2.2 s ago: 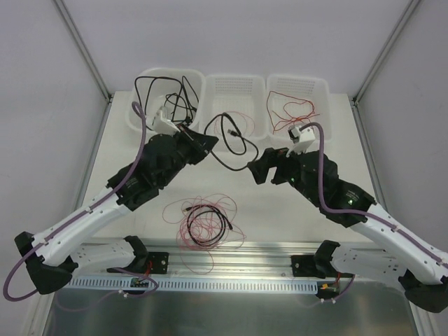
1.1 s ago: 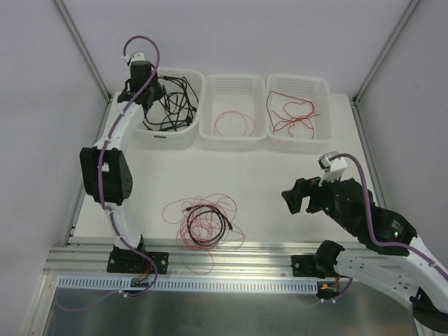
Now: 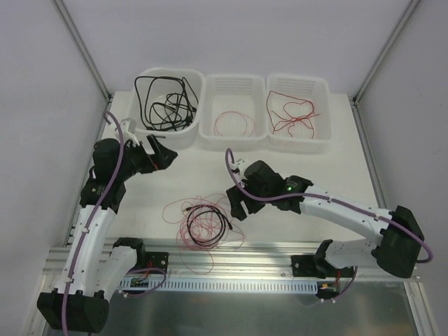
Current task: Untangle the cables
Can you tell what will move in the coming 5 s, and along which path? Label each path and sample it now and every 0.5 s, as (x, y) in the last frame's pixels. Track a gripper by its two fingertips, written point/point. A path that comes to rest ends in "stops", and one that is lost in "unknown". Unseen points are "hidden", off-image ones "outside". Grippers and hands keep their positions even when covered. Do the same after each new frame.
coiled black cable: (208, 225) (208, 225) (207, 207) (214, 197) (227, 201) (237, 205) (236, 205) (231, 192) (228, 174) (233, 185) (233, 186)
thin pink wire bundle: (204, 226) (204, 226) (205, 212) (215, 206) (230, 211) (242, 215) (241, 213) (240, 212) (239, 211) stops
robot's left gripper: (157, 156)/(176, 152) (165, 189)/(183, 185) (166, 190)/(184, 185) (168, 191)/(185, 186) (169, 190)/(186, 186) (175, 193)/(191, 190) (177, 194)/(193, 192) (178, 195)/(194, 192) (188, 195)/(203, 199) (199, 181)/(210, 191) (217, 189)/(226, 194)
robot's right gripper: (232, 214)/(247, 203) (223, 221)/(230, 215) (228, 204)/(228, 204) (257, 156)/(258, 155) (243, 206)/(254, 199) (259, 187)/(268, 184) (249, 199)/(255, 196) (249, 191)/(249, 191) (261, 151)/(261, 151) (256, 166)/(256, 166) (255, 167)/(255, 167)

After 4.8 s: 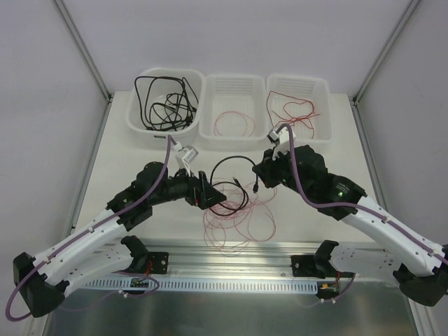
coiled black cable: (233, 186) (234, 184) (226, 161) (221, 172) (221, 176) (221, 188) (199, 133) (178, 75) (170, 89) (169, 106) (169, 108)
robot's left gripper: (213, 188)/(226, 196) (224, 190)/(224, 190) (217, 167)/(218, 167) (214, 175)/(214, 175) (213, 179)/(213, 179) (211, 192)/(212, 192) (214, 151)/(215, 151) (178, 70)/(179, 70) (164, 101)/(164, 101) (150, 110)/(168, 98) (141, 137)/(162, 130)
robot's right gripper: (255, 167)/(255, 167) (257, 166)/(257, 166) (256, 189)/(268, 185) (243, 191)/(254, 186) (247, 183)/(247, 183) (266, 170)/(266, 169) (273, 203)/(293, 199) (280, 205)/(302, 200) (278, 207)/(300, 201) (273, 212)/(294, 204) (255, 215)/(276, 209)

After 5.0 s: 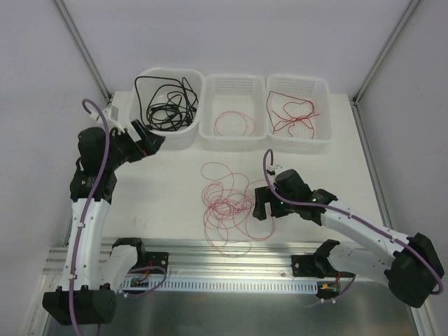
thin pink wire bundle: (234, 208) (233, 209) (222, 211) (226, 207) (240, 123) (242, 94) (237, 107) (233, 119) stops
robot's left gripper: (142, 143)/(163, 136) (153, 185)/(172, 178) (154, 184)/(173, 178) (154, 184)/(173, 178) (155, 184)/(173, 178) (155, 184)/(174, 178) (157, 185)/(175, 178) (157, 185)/(175, 178) (157, 185)/(175, 178) (152, 182)/(172, 178) (116, 183)/(144, 180)
robot's right gripper: (254, 214)/(275, 209) (230, 204)/(251, 201) (224, 204)/(227, 202) (237, 195)/(237, 195) (260, 94)/(260, 94) (252, 60)/(252, 60) (243, 75)/(243, 75) (238, 121)/(243, 121) (237, 102)/(259, 99) (278, 113)/(305, 110) (358, 177)/(394, 180)

